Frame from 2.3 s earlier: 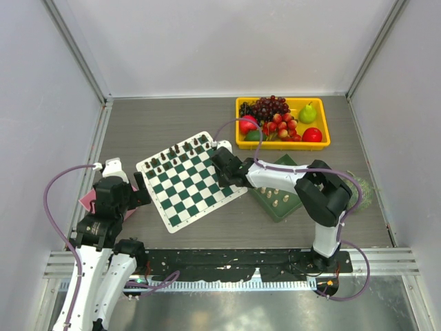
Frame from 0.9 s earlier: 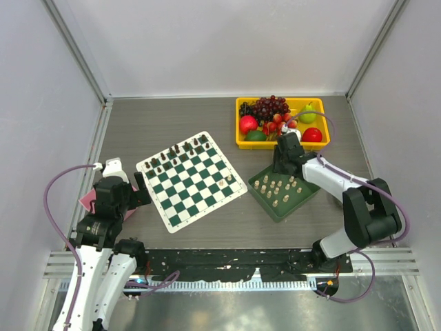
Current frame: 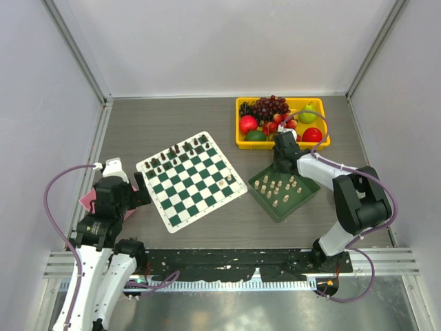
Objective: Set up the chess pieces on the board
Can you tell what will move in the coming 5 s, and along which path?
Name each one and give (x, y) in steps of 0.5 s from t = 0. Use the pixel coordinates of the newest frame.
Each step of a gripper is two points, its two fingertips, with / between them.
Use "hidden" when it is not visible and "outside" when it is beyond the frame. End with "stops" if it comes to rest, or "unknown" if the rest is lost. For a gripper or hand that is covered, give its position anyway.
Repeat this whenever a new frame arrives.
robot's right gripper: (276, 169)/(281, 169) (277, 168)/(280, 168) (255, 164)/(258, 164) (215, 184)/(218, 183) (213, 187)/(215, 186) (212, 187)/(214, 186) (210, 188)/(215, 185) (208, 185)/(218, 179) (273, 164)/(284, 164) (285, 174)/(294, 175) (287, 176)/(295, 177)

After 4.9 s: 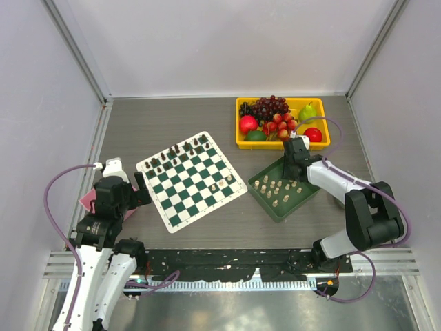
robot's right gripper: (287, 176)/(295, 177) (288, 177)/(295, 178) (290, 176)/(293, 176) (272, 165)/(275, 164) (215, 187)/(218, 185) (204, 194)/(207, 193) stops

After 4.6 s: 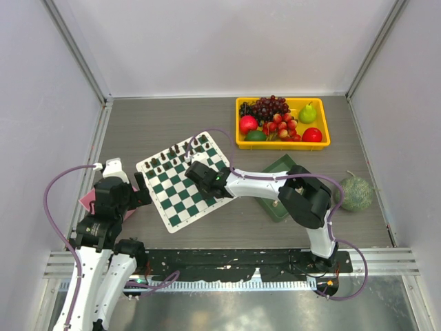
robot's right gripper: (205, 192)/(208, 191) (204, 191)/(208, 189) (203, 191)/(206, 189) (199, 185)/(209, 179) (270, 165)/(282, 166) (287, 177)/(297, 179) (290, 179)/(299, 180) (291, 181)/(298, 182) (292, 181)/(298, 183) (294, 180)/(296, 180) (245, 168)/(248, 168)

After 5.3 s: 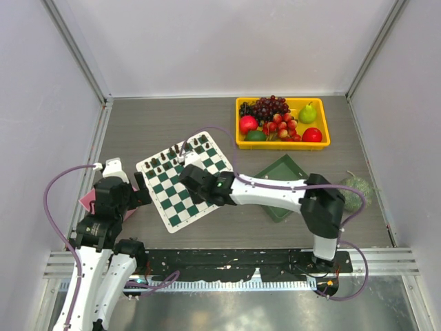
robot's right gripper: (193, 193)/(196, 192) (192, 198)/(194, 196) (194, 196)/(196, 195) (195, 196)/(198, 195) (191, 198)/(199, 193) (240, 166)/(251, 165) (293, 180)/(302, 182) (297, 185)/(305, 187) (296, 188)/(302, 189) stops

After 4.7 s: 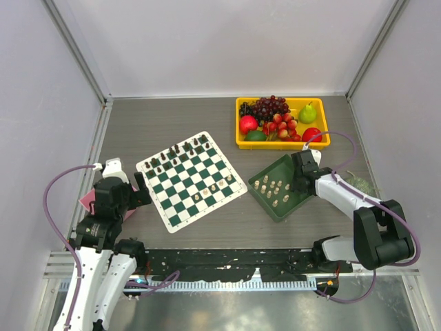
robot's right gripper: (296, 189)/(302, 191) (297, 188)/(302, 189) (297, 187)/(301, 188) (298, 187)/(301, 188) (292, 172)/(294, 172) (216, 174)/(219, 173) (184, 196)/(186, 195) (185, 201)/(187, 200) (185, 200)/(188, 199) (186, 201)/(188, 200) (183, 203)/(191, 197)

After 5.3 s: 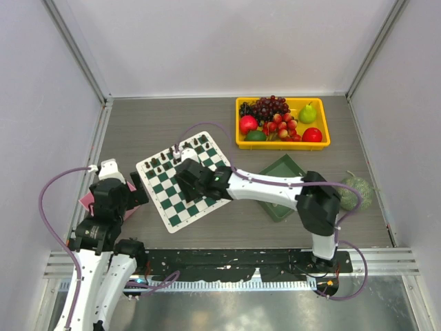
robot's right gripper: (187, 193)/(198, 186) (221, 146)/(238, 144) (260, 164)/(275, 164) (290, 173)/(300, 175) (288, 179)/(296, 180) (286, 184)/(293, 184) (285, 186)/(291, 186) (286, 185)/(291, 186) (287, 185)/(290, 185) (263, 164)/(266, 164) (186, 189)/(189, 188)

